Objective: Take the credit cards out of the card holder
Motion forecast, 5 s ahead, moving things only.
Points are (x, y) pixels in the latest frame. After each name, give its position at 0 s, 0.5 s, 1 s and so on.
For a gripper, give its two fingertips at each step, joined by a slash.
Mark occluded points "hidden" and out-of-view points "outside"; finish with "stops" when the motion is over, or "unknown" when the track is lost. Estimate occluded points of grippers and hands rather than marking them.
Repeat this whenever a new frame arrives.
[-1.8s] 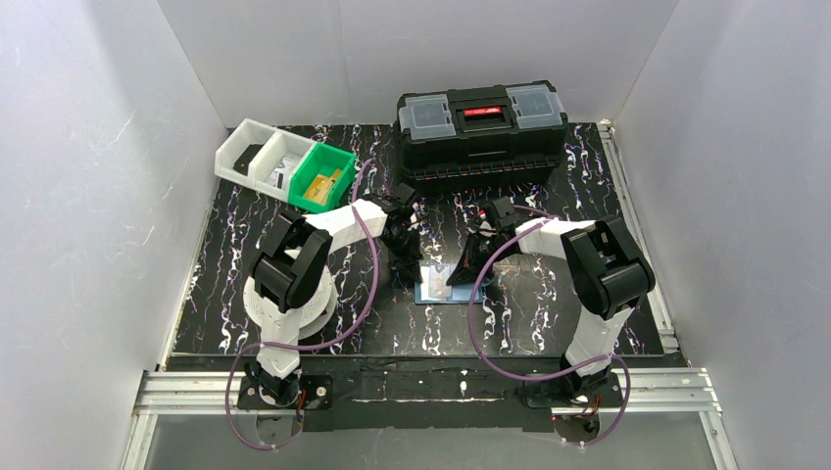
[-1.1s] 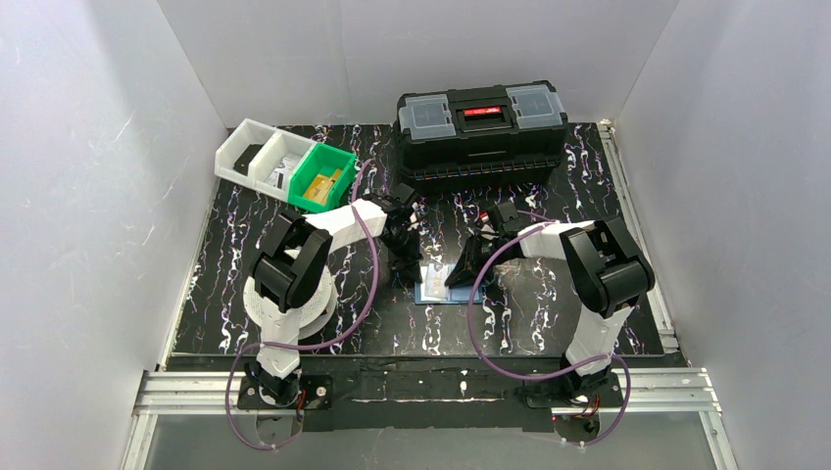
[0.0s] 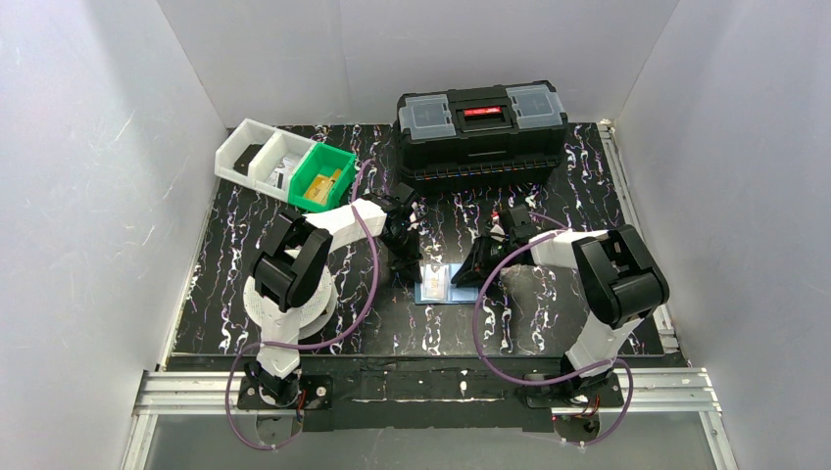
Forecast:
white credit card: (435, 280) (435, 280) (436, 281) (442, 281) (450, 281) (459, 280) (464, 277) (452, 253) (444, 236) (442, 235) (413, 219)
robot's left gripper: (420, 281)/(421, 281) (420, 281)/(421, 281) (420, 281)/(421, 281) (419, 281)/(421, 280) (419, 281)/(421, 281) (419, 280)/(421, 280) (404, 266)/(423, 262) (423, 244)/(438, 231) (439, 232)/(445, 222) (444, 226)/(444, 225) (432, 216)/(432, 215)
robot's right gripper: (452, 280)/(456, 283) (443, 278)/(447, 282) (444, 280)/(444, 280) (450, 278)/(450, 278) (463, 279)/(463, 279) (470, 278)/(470, 278) (470, 267)/(470, 267) (459, 245)/(459, 245) (454, 230)/(454, 230) (453, 229)/(453, 230) (455, 222)/(473, 243)

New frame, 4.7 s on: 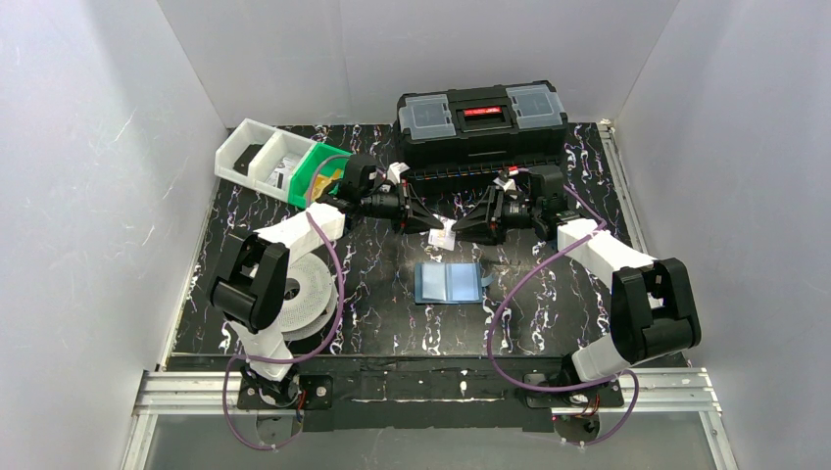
white credit card: (441, 234) (389, 206) (337, 178) (287, 166) (282, 163) (282, 168) stops
robot's left gripper: (444, 227)/(444, 226) (424, 208)/(425, 207) (338, 167)/(339, 166) (281, 155)/(282, 155) (273, 153)/(274, 153) (274, 154)/(275, 153) (275, 158)/(286, 157) (273, 154)/(294, 150) (318, 185)/(340, 177) (384, 259)/(404, 251) (396, 282)/(408, 276)
robot's right gripper: (452, 226)/(455, 235) (457, 224)/(476, 245) (464, 232)/(487, 251) (464, 237)/(488, 255) (464, 234)/(489, 252) (464, 231)/(490, 250) (466, 228)/(493, 247) (465, 231)/(493, 247) (465, 248)/(496, 261) (475, 271)/(500, 279) (487, 277)/(496, 279)

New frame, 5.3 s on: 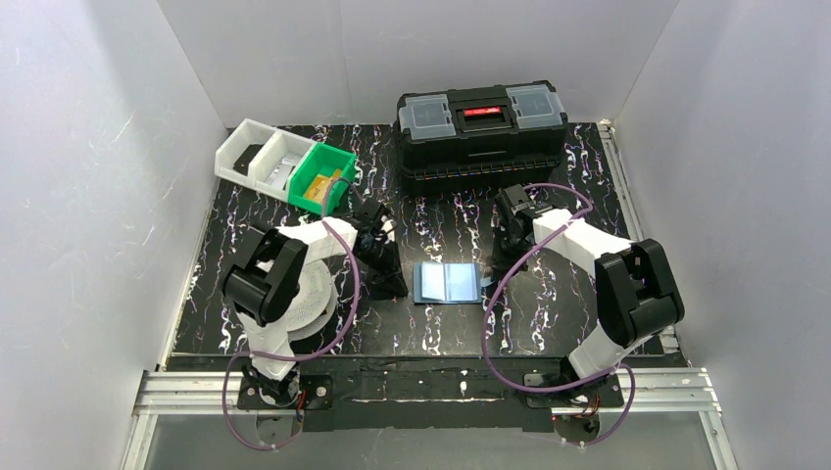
robot's left gripper: (406, 292)/(408, 291) (415, 290)/(416, 289) (432, 275)/(433, 275) (448, 283)/(449, 283) (447, 283)/(448, 283) (447, 283)/(448, 283) (447, 284)/(448, 283) (446, 283)/(447, 283) (443, 273)/(444, 272) (431, 251)/(434, 251) (398, 222)/(432, 218)
robot's right gripper: (494, 279)/(494, 279) (492, 280)/(492, 280) (487, 281)/(487, 281) (483, 279)/(483, 279) (479, 275)/(480, 275) (473, 275)/(473, 275) (460, 278)/(460, 278) (459, 277)/(460, 277) (451, 274)/(461, 277) (447, 263)/(460, 268) (455, 217)/(484, 232)

